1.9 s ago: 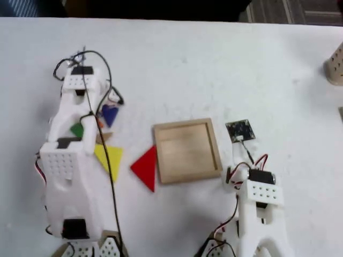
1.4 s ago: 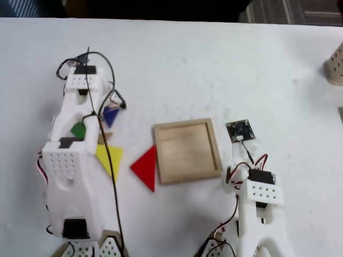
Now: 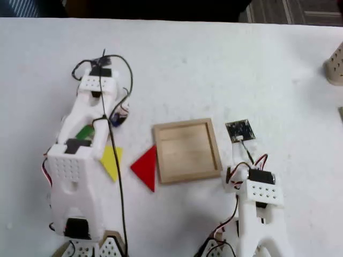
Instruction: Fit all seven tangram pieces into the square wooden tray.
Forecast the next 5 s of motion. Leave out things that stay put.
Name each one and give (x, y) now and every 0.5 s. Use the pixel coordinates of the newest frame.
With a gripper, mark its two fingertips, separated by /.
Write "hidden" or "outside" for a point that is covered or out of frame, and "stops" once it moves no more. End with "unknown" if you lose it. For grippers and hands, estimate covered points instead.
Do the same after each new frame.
dark blue triangle: (116, 116) (118, 124) (118, 132) (119, 137) (120, 137) (121, 137) (123, 138) (124, 138) (123, 135) (122, 134) (120, 129)
left gripper: (109, 116)/(122, 112) (111, 123)/(123, 121) (112, 128)/(125, 127) (112, 130)/(130, 129) (109, 132)/(137, 132) (108, 135)/(141, 134) (112, 137)/(143, 135) (114, 136)/(141, 134) (113, 134)/(136, 131) (113, 134)/(136, 131) (113, 131)/(127, 128)

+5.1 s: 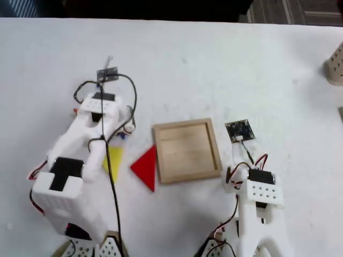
left gripper: (114, 131)/(125, 127) (109, 127)/(121, 123) (109, 127)/(120, 123) (105, 111)/(114, 109) (103, 103)/(112, 101) (105, 100)/(113, 99) (112, 101)/(120, 100) (131, 108)/(139, 108) (139, 115)/(147, 117) (122, 127)/(148, 129) (109, 143)/(158, 141)

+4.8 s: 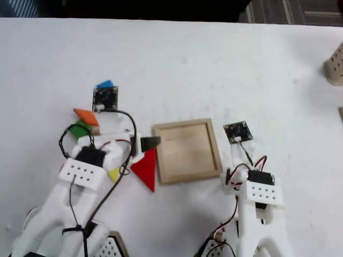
dark blue triangle: hidden hidden hidden (131, 143) (126, 137) (123, 133) stops
left gripper: (107, 142)/(160, 141) (112, 144)/(156, 142) (116, 146)/(152, 142) (118, 144)/(145, 141) (116, 139)/(135, 137) (113, 135)/(133, 132) (108, 132)/(137, 127) (106, 137)/(135, 125) (106, 137)/(142, 116) (108, 135)/(142, 114) (108, 133)/(140, 112)

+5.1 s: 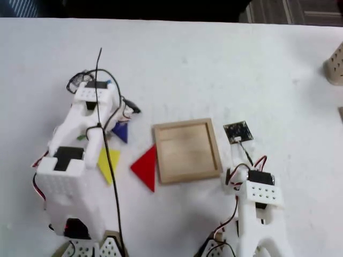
dark blue triangle: (121, 131) (122, 133) (122, 134) (122, 134) (122, 134) (122, 132) (121, 129) (119, 126) (118, 123) (118, 121) hidden
left gripper: (108, 133)/(140, 112) (109, 132)/(126, 123) (111, 136)/(135, 125) (113, 138)/(141, 127) (113, 135)/(139, 127) (113, 131)/(136, 126) (111, 129)/(135, 125) (108, 128)/(137, 120) (108, 126)/(132, 117) (112, 124)/(125, 119) (118, 127)/(129, 125)

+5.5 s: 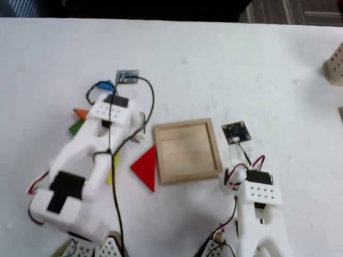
dark blue triangle: hidden hidden hidden hidden hidden hidden (122, 142) (145, 136) (169, 130) (172, 138) (175, 145)
left gripper: (124, 130)/(132, 130) (121, 123)/(128, 124) (129, 127)/(136, 129) (120, 138)/(137, 140) (113, 145)/(136, 147) (113, 142)/(128, 143) (118, 138)/(127, 139) (141, 134)/(150, 136) (165, 129)/(173, 132) (164, 132)/(177, 137) (164, 135)/(182, 142)

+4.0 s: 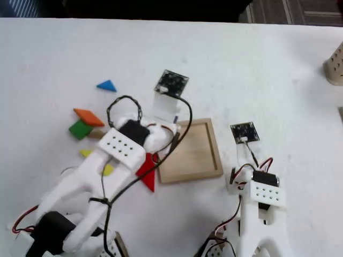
dark blue triangle: (169, 130) (172, 138) (175, 145) (176, 148) (182, 150) (185, 152) (185, 152) (185, 152) (184, 152) (183, 142) (183, 142)
left gripper: (165, 129)/(173, 132) (164, 132)/(177, 137) (164, 135)/(182, 142) (155, 129)/(167, 133) (165, 139)/(172, 142) (165, 142)/(172, 145) (135, 126)/(142, 127) (97, 119)/(103, 119) (84, 118)/(91, 117) stops
right gripper: (241, 165)/(247, 164) (241, 165)/(247, 164) (241, 165)/(247, 164) (241, 165)/(247, 164) (241, 165)/(247, 164) (241, 165)/(247, 164) (242, 164)/(248, 163) (208, 159)/(213, 158) (195, 159)/(201, 157) (198, 142)/(204, 140) (206, 132)/(212, 131)

